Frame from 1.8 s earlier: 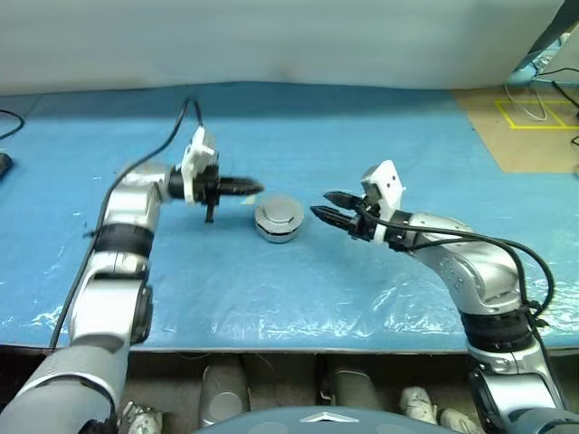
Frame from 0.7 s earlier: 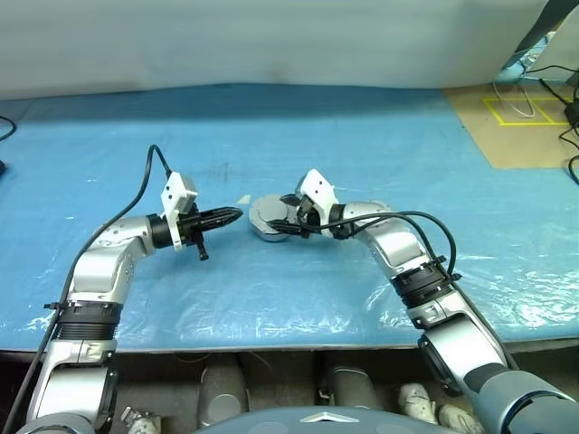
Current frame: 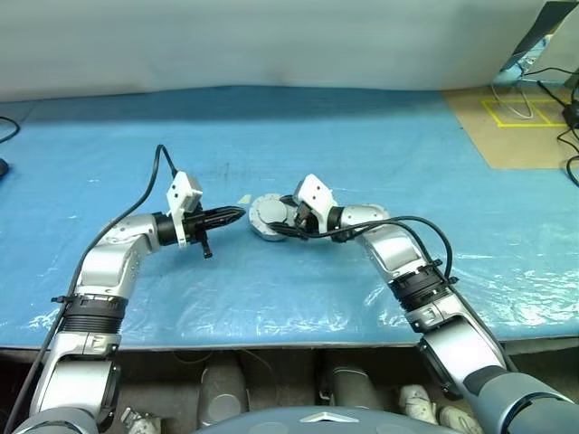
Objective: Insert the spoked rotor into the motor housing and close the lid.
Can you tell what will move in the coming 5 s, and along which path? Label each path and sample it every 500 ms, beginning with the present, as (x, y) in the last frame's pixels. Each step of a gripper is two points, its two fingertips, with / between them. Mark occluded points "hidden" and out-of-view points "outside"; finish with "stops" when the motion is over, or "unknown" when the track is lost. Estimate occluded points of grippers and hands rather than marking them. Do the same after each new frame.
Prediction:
round silver motor housing: (272, 217) (278, 216) (276, 216) (278, 215) (277, 215) (278, 215) (275, 214) (275, 214) (276, 214) (284, 224) (287, 228)
left gripper: (245, 212)/(242, 210) (250, 207)/(246, 205) (250, 211)/(246, 208) (250, 211)/(246, 208) (249, 212)/(245, 209) (249, 213)/(245, 211) (251, 213)/(247, 211) (252, 213)/(248, 212) (254, 212)/(251, 211) (269, 218)/(265, 215) (272, 224)/(269, 221)
right gripper: (268, 225)/(280, 199) (274, 222)/(287, 198) (272, 225)/(289, 195) (266, 217)/(285, 190) (266, 222)/(284, 193) (268, 221)/(282, 197) (266, 219)/(280, 196) (264, 219)/(280, 196) (266, 218)/(282, 196) (276, 230)/(288, 205) (278, 235)/(290, 209)

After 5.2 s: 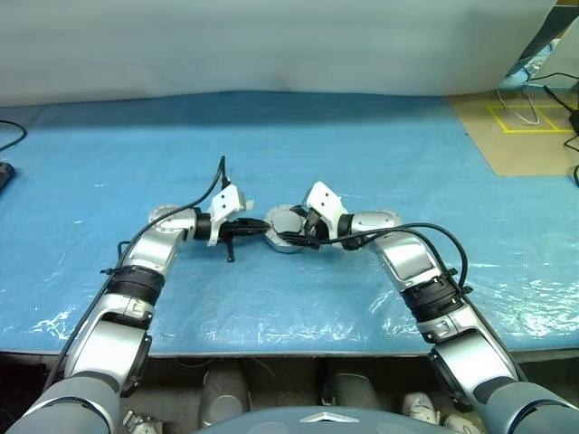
round silver motor housing: (287, 229) (290, 228) (294, 228) (296, 227) (295, 226) (291, 226) (286, 223) (279, 211) (280, 171) (275, 175) (273, 175)
left gripper: (271, 227)/(267, 224) (276, 223)/(272, 221) (278, 223)/(275, 220) (281, 222)/(277, 220) (280, 222)/(276, 220) (276, 222)/(272, 220) (270, 222)/(266, 220) (262, 201)/(258, 199) (249, 197)/(243, 204) (263, 175)/(258, 190) (284, 158)/(274, 178)
right gripper: (278, 235)/(289, 209) (281, 233)/(294, 209) (289, 229)/(305, 208) (319, 215)/(326, 224) (305, 228)/(309, 234) (299, 222)/(303, 234) (299, 219)/(301, 231) (294, 206)/(295, 220) (297, 168)/(298, 184) (293, 171)/(294, 185) (291, 171)/(292, 185)

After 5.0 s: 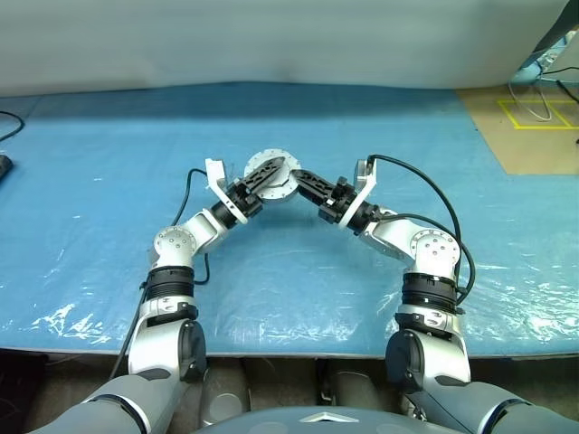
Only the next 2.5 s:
round silver motor housing: (273, 175) (269, 175) (253, 166) (225, 163) (207, 178) (204, 181)
left gripper: (284, 158)/(274, 178) (282, 162)/(274, 176) (266, 152)/(259, 167) (236, 150)/(232, 165) (208, 160)/(208, 178) (189, 155)/(193, 179)
right gripper: (291, 171)/(292, 185) (288, 167)/(290, 183) (290, 161)/(295, 178) (304, 159)/(310, 172) (307, 165)/(312, 175) (300, 175)/(304, 183)

